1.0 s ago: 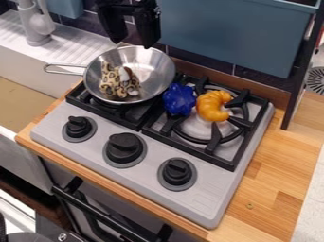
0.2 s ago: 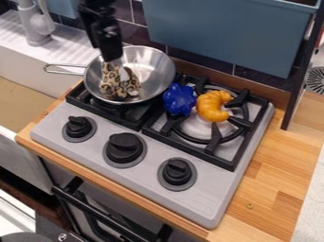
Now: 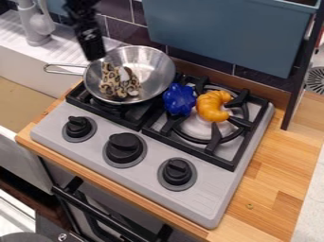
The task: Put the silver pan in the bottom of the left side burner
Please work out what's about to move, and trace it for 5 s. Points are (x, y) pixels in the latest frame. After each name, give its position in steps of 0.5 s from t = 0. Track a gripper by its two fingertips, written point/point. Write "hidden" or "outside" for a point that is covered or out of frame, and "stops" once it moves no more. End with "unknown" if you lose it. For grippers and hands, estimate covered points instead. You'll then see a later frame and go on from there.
silver pan: (128, 75) (128, 75) (128, 75) (127, 76) (127, 76) (127, 76) (127, 76) (130, 70) (125, 73) (117, 80) (104, 93)
leopard plush toy: (118, 81) (118, 81) (118, 81) (117, 82) (116, 82) (116, 82) (116, 82) (121, 79) (116, 82) (108, 88) (95, 102)
black robot gripper: (96, 59)/(92, 43) (71, 71)/(73, 50) (56, 88)/(61, 65) (67, 79)/(70, 58) (71, 77)/(76, 57) (66, 75)/(71, 55) (65, 81)/(70, 61) (67, 82)/(70, 69) (59, 84)/(63, 73) (48, 87)/(53, 75) (31, 95)/(39, 84)

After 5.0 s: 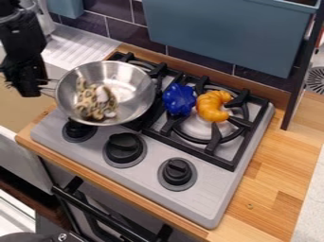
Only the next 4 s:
silver pan: (104, 93) (86, 112) (104, 114) (124, 114) (116, 121) (113, 120) stops
leopard plush toy: (95, 102) (75, 124) (93, 120) (113, 121) (103, 129) (100, 119) stops
blue toy berries: (179, 100) (179, 100) (179, 100) (190, 98) stops
black robot gripper: (31, 95)/(39, 84) (12, 114)/(23, 101) (29, 115)/(39, 103) (49, 111)/(59, 99) (40, 116)/(54, 99) (40, 109)/(55, 88) (44, 96)/(56, 73) (83, 77)/(79, 58) (103, 66)/(89, 54)

